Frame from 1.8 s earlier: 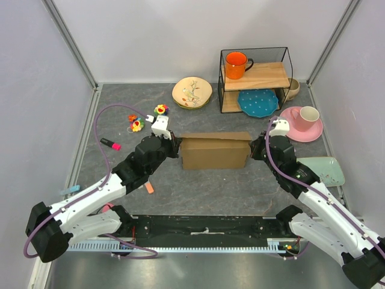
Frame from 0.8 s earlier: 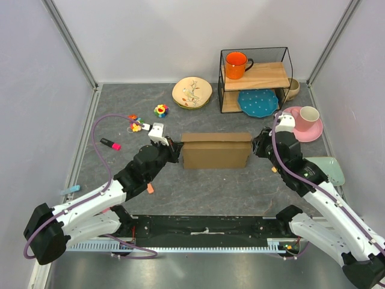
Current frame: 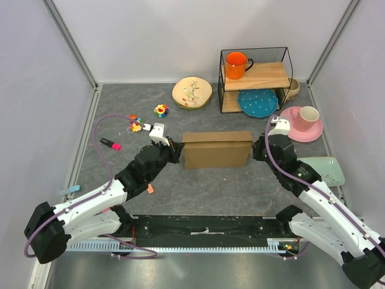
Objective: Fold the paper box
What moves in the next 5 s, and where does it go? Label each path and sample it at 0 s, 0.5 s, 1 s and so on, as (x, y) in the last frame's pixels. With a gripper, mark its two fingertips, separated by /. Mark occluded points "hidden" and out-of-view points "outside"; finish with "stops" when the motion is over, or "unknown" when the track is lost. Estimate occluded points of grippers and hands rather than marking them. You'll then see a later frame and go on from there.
brown cardboard box: (217, 150) (216, 149) (215, 147) (214, 145) stops
robot's left gripper: (183, 143)/(183, 143) (183, 145)/(183, 145) (181, 146)/(186, 147) (181, 146)/(188, 148) (178, 146)/(187, 149) (171, 140)/(183, 142) (166, 148)/(182, 145) (170, 143)/(184, 140) (171, 141)/(184, 137) (176, 140)/(185, 136) (175, 139)/(185, 135)
robot's right gripper: (254, 144)/(254, 144) (254, 145)/(259, 146) (255, 139)/(263, 140) (248, 135)/(257, 137) (245, 133)/(255, 134) (250, 124)/(263, 128) (241, 118)/(255, 124) (235, 121)/(247, 126) (239, 127)/(248, 132) (240, 130)/(250, 134) (241, 131)/(251, 136)

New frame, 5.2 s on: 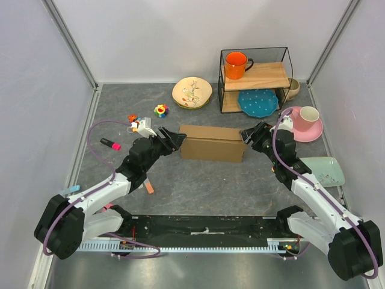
brown cardboard box: (213, 143) (215, 144) (218, 145) (219, 145) (220, 145) (220, 145) (220, 144) (221, 145) (222, 146) (219, 144) (217, 151)
robot's left gripper: (175, 139)/(185, 135) (177, 139)/(187, 135) (178, 139)/(188, 135) (176, 135)/(187, 130) (183, 137)/(190, 132) (186, 137)/(191, 133) (186, 137)/(190, 133) (188, 137)/(192, 133) (188, 137)/(192, 134) (185, 139)/(190, 134) (182, 145)/(185, 144)
robot's right gripper: (242, 131)/(252, 136) (245, 137)/(252, 142) (248, 136)/(254, 141) (249, 136)/(255, 141) (249, 136)/(255, 141) (249, 136)/(256, 141) (249, 134)/(256, 141) (252, 138)/(258, 144) (253, 137)/(258, 143) (251, 132)/(258, 139) (247, 145)/(251, 146)

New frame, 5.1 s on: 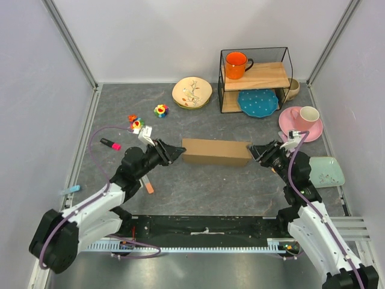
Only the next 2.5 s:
brown cardboard box: (217, 152) (209, 169) (209, 169) (212, 167) (212, 164) (212, 162)
robot's left gripper: (182, 149)/(185, 149) (167, 159)/(176, 161) (166, 175)/(178, 170) (178, 174)/(187, 171) (178, 157)/(188, 153) (158, 154)/(173, 146)
robot's right gripper: (248, 147)/(251, 148) (242, 161)/(254, 165) (239, 159)/(252, 165) (235, 163)/(247, 168) (234, 160)/(246, 165) (250, 134)/(266, 141)

